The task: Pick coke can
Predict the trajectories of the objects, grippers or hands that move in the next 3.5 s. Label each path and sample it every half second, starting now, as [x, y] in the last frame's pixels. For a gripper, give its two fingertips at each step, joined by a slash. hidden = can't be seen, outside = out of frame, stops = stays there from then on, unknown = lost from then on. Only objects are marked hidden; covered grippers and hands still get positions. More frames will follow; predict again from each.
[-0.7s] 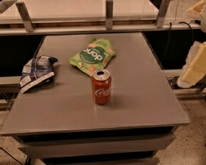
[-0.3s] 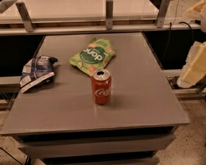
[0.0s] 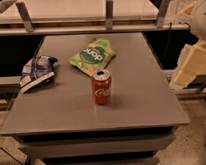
red coke can: [101, 87] [101, 87] [101, 87] [101, 87] [101, 87] [99, 89] [97, 91] [100, 78]
robot gripper: [176, 87]/[175, 19] [152, 90]/[150, 28] [136, 93]/[133, 37] [123, 98]/[120, 47] [110, 102]/[107, 56] [102, 99]/[100, 65] [94, 96]/[93, 75] [98, 83]/[96, 63]

